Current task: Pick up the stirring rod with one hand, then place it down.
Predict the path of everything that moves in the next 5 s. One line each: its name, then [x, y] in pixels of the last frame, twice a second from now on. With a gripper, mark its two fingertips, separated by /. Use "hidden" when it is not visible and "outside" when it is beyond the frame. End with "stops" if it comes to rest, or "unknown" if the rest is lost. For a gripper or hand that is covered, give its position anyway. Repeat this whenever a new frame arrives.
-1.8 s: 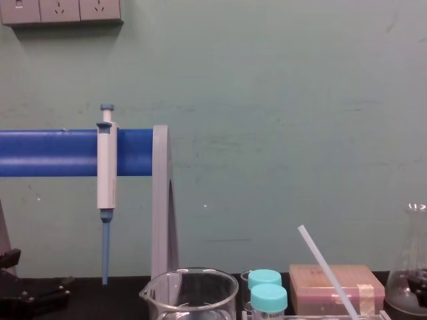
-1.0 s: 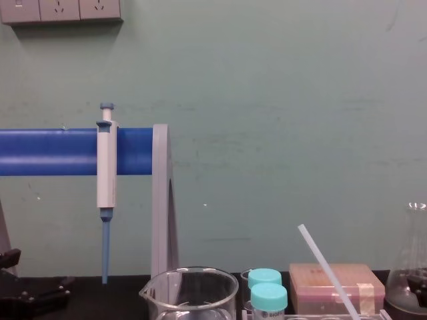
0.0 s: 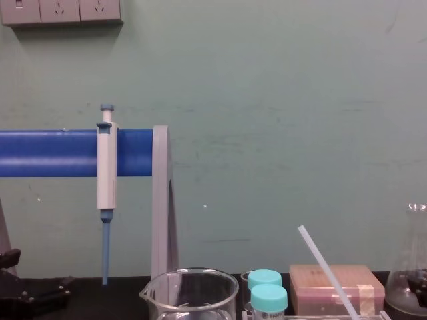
translucent white stirring rod: [350, 309] [350, 309] [350, 309] [350, 309] [350, 309] [350, 309] [350, 309] [351, 309] [351, 302] [362, 261] [376, 211]
right black gripper: [409, 284]/[424, 275] [404, 282]/[421, 273] [354, 266]/[380, 252] [304, 250]/[339, 231] [298, 269]/[332, 247] [293, 283]/[326, 259] [298, 277]/[321, 261] [308, 272]/[316, 265] [313, 261]/[318, 256] [330, 216]/[334, 211] [350, 163]/[355, 159]

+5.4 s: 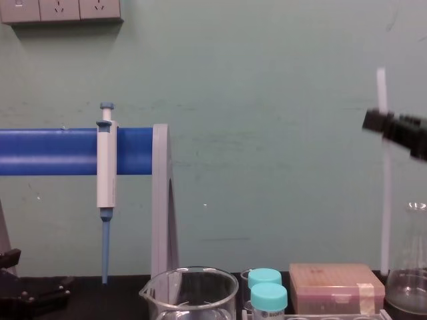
translucent white stirring rod: [387, 171] [388, 158] [389, 145] [391, 140] [392, 141] [389, 142] [386, 148] [381, 168] [375, 189] [373, 213] [373, 238]
right black gripper: [366, 121]/[371, 117] [368, 106]/[373, 103] [370, 92]/[375, 90] [372, 87]/[377, 85] [372, 88]/[377, 86] [370, 90]/[375, 87] [367, 96]/[372, 93] [361, 117]/[367, 114] [355, 138]/[361, 134] [352, 162]/[358, 158] [350, 188]/[357, 183]

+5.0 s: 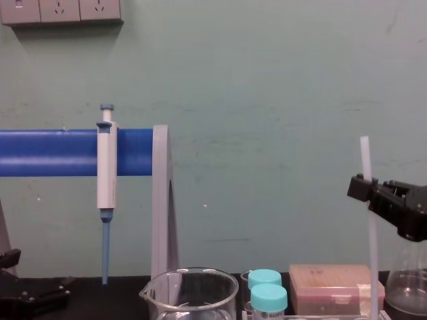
translucent white stirring rod: [373, 238] [371, 269] [371, 286] [369, 295] [365, 296] [360, 299] [356, 304] [352, 308] stops
right black gripper: [350, 188]/[357, 183] [349, 219]/[355, 214] [347, 236]/[354, 231] [345, 246]/[353, 240] [341, 248]/[354, 240] [356, 252]/[371, 245] [383, 259]/[399, 253] [411, 265]/[426, 261] [412, 272]/[426, 269] [413, 267]/[426, 265] [413, 266]/[426, 264]

